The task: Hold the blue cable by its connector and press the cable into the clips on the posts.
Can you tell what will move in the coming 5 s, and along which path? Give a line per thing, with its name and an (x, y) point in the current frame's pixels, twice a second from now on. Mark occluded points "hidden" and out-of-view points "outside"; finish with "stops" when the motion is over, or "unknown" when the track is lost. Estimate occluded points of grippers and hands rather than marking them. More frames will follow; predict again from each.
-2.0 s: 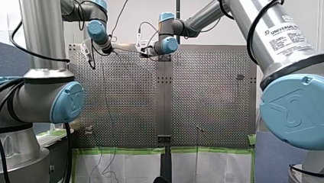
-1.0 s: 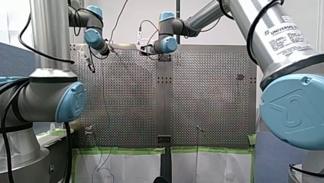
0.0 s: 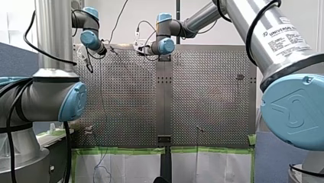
blue cable: (103, 104) (101, 104) (101, 103) (102, 102) (102, 100) (101, 99) (101, 98) (102, 98) (103, 98) (108, 97) (108, 97)
robot's left gripper: (103, 51) (102, 50) (103, 52) (103, 51) (104, 54) (104, 52) (103, 53) (100, 57) (102, 59) (103, 58) (105, 53)
robot's right gripper: (139, 51) (141, 51) (142, 51) (145, 51) (148, 52) (153, 52) stops

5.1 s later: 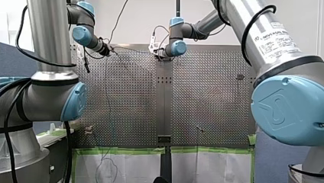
robot's left gripper: (107, 52) (107, 50) (107, 48) (109, 48) (109, 48) (110, 47) (114, 46) (117, 50) (116, 46) (122, 45) (125, 47)

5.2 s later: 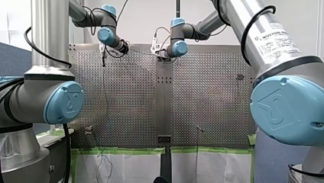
blue cable: (107, 96) (107, 96) (107, 97) (107, 99) (108, 102) (110, 107) (114, 110) (118, 113) (120, 116) (120, 118) (121, 120)
robot's left gripper: (126, 49) (125, 50) (124, 51) (124, 51) (129, 63) (135, 74) (142, 86) (148, 96) (150, 106) (150, 115) (153, 125)
robot's right gripper: (159, 56) (159, 56) (158, 56) (159, 58) (162, 69) (163, 77) (169, 87) (173, 108) (180, 130) (190, 146) (193, 143)

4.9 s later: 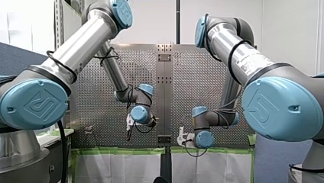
blue cable: (120, 120) (123, 121) (127, 120) (130, 118) (132, 117) (133, 116) (133, 115) (134, 114) stops
robot's left gripper: (153, 122) (157, 129) (167, 130) (169, 135) (175, 137) (183, 142) (189, 137) (191, 135) (193, 132) (194, 133) (191, 131)
robot's right gripper: (193, 143) (198, 144) (205, 138) (212, 137) (217, 133) (221, 132) (227, 135) (228, 133) (231, 134) (230, 135) (229, 133)

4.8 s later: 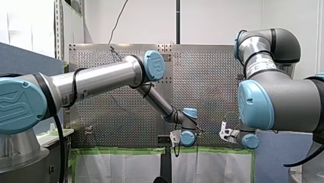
blue cable: (133, 113) (132, 112) (131, 112) (131, 112) (131, 111) (131, 109) (131, 108) stops
robot's left gripper: (192, 132) (189, 130) (188, 130) (188, 136) (184, 142) (185, 128) (184, 128) (185, 129) (183, 127) (185, 129) (188, 134)
robot's right gripper: (229, 134) (228, 132) (227, 130) (227, 129) (227, 127) (230, 126) (234, 125) (235, 131) (237, 129) (235, 127) (234, 127)

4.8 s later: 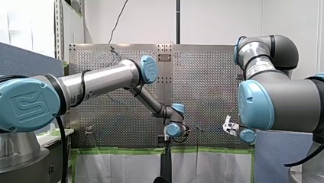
robot's left gripper: (187, 131) (192, 134) (197, 126) (197, 131) (200, 130) (199, 131) (199, 132) (199, 130) (194, 121) (188, 116) (184, 111)
robot's right gripper: (235, 127) (233, 128) (232, 129) (231, 130) (230, 129) (230, 129) (229, 129) (229, 129) (228, 130) (226, 130) (222, 129)

